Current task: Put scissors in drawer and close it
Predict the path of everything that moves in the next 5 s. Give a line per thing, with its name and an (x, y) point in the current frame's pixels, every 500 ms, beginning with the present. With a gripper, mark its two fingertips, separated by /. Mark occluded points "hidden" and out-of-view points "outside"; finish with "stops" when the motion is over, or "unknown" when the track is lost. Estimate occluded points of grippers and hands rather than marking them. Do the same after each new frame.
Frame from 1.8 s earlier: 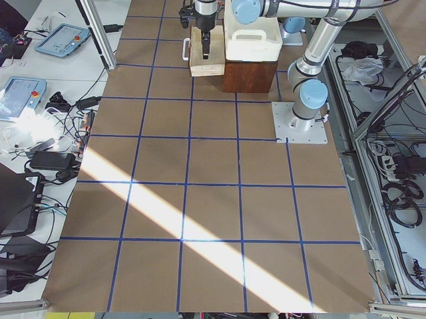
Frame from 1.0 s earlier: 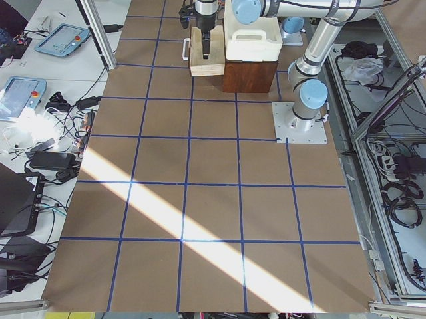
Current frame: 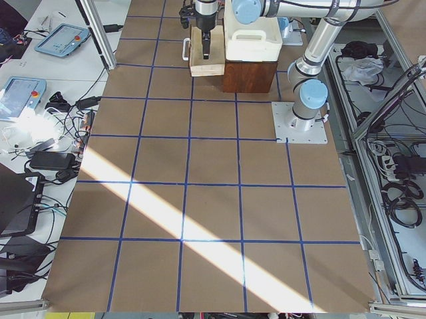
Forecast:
robot's right gripper: outside outside outside (223, 7)/(211, 5) (223, 9)/(212, 8) (221, 9)/(216, 9) (221, 7)/(216, 7) outside outside outside (196, 24)/(190, 23)

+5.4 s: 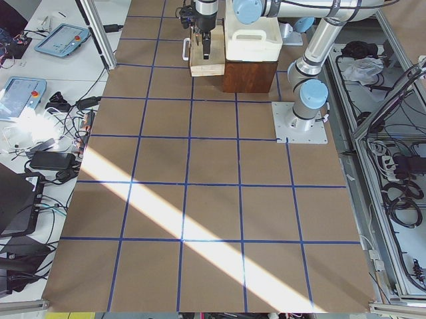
orange-handled scissors: (199, 32) (203, 39) (206, 45) (207, 48) (208, 50) stops
robot's left gripper: (206, 60)/(205, 45) (206, 59)/(205, 45) (206, 59)/(205, 45) (207, 58)/(207, 44) (208, 58)/(209, 44) (204, 59)/(204, 45) (203, 60)/(203, 46) (198, 63)/(198, 49) (188, 66)/(187, 52) (176, 64)/(175, 50) (171, 62)/(168, 49)
robot's right gripper: (200, 34)/(195, 34) (205, 42)/(199, 41) (208, 46)/(202, 45) (210, 49)/(204, 49) (210, 51)/(205, 51) (211, 52)/(204, 52) (214, 48)/(198, 47) (208, 34)/(192, 31) (204, 10)/(190, 5) outside outside

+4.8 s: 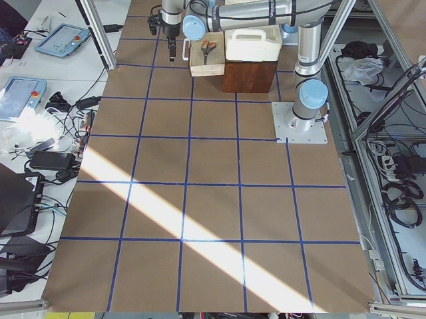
orange-handled scissors: (208, 51) (208, 51) (208, 51) (208, 51) (208, 51) (210, 51) (214, 51) (217, 51) (221, 50) (224, 50) hidden
wooden drawer with white handle: (207, 51) (207, 51) (207, 51) (207, 51) (208, 51) (210, 51) (215, 51) (219, 51) (223, 50) (227, 50) (231, 50)
robot's left gripper: (172, 61)/(170, 48) (171, 63)/(168, 51) (176, 65)/(172, 54) (181, 66)/(178, 55) (185, 65)/(182, 55) (188, 62)/(184, 52) (192, 61)/(188, 51) (197, 61)/(193, 52) (202, 62)/(197, 53) (207, 61)/(202, 54) (212, 60)/(207, 53)

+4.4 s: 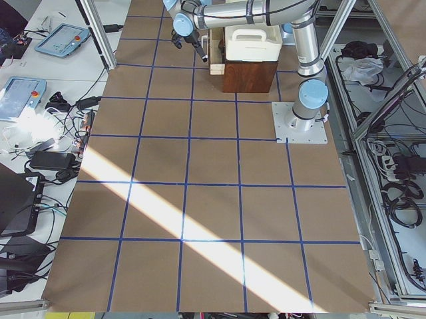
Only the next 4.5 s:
wooden drawer with white handle: (226, 50) (230, 50) (234, 49) (239, 49) stops
robot's left gripper: (206, 61)/(201, 54) (210, 60)/(205, 53) (215, 59)/(210, 52) (219, 58)/(214, 52) (221, 57)/(216, 52) (219, 58)/(215, 52) (201, 58)/(196, 50) (180, 60)/(175, 50) (174, 54)/(172, 42) (178, 52)/(179, 39)

